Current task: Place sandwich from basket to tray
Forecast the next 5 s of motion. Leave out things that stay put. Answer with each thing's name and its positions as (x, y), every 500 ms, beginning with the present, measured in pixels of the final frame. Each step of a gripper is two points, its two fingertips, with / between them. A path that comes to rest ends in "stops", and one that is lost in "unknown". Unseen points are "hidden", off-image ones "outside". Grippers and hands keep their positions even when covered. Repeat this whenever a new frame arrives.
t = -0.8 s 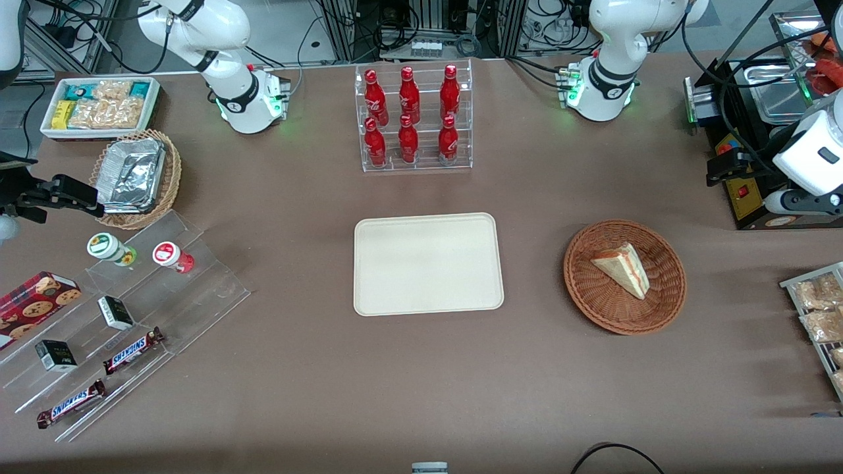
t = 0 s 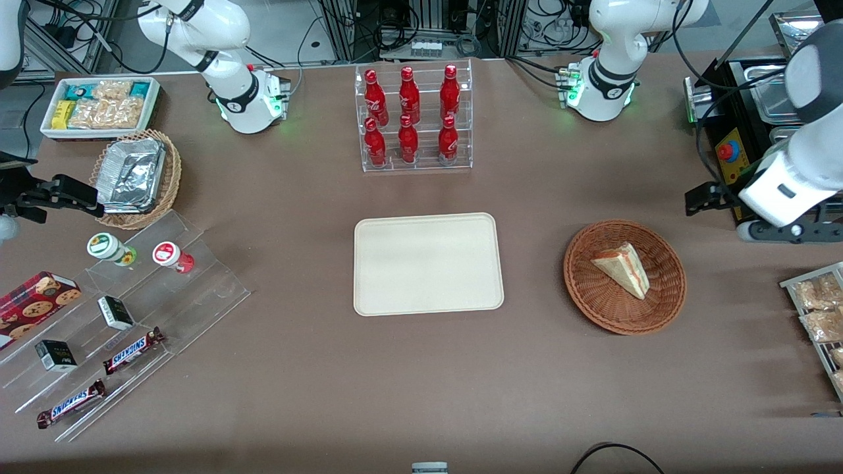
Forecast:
triangular sandwich: (623, 269) (623, 269) (623, 269) (623, 269) (623, 269) (623, 269) (624, 269) (608, 268) (571, 267) (535, 265) (502, 264)
gripper: (689, 211)/(740, 212) (664, 233)/(706, 223) (636, 246)/(667, 225) (626, 257)/(654, 235) (618, 265)/(644, 243) (613, 269)/(638, 247) (614, 268)/(630, 254) (624, 258)/(631, 252) (614, 252)/(620, 248) (549, 245)/(555, 243) (479, 247)/(485, 246)

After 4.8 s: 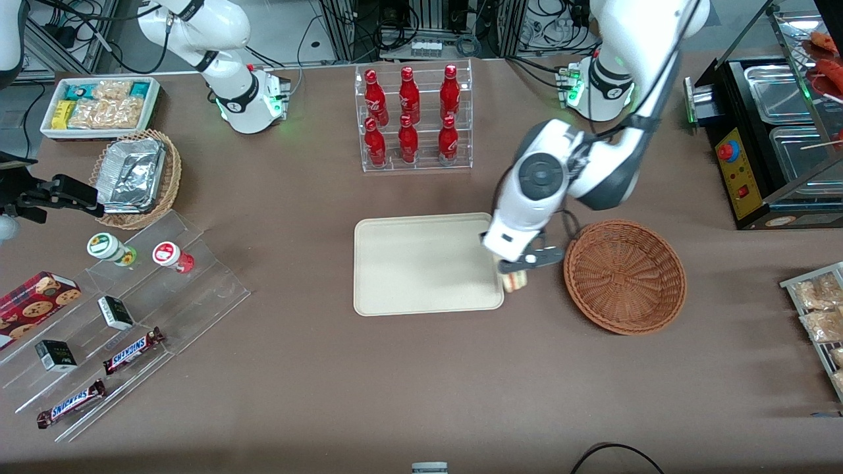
triangular sandwich: (512, 265) (487, 263) (461, 262) (435, 261) stops
gripper: (503, 246)/(509, 245) (449, 246)/(455, 246) (434, 243)/(440, 244) (432, 246)/(438, 247) (430, 247)/(436, 247) (421, 247)/(444, 247) (411, 246)/(448, 246) (430, 245)/(471, 246) (483, 247)/(526, 248) (560, 246)/(606, 247) (618, 220)/(667, 222)

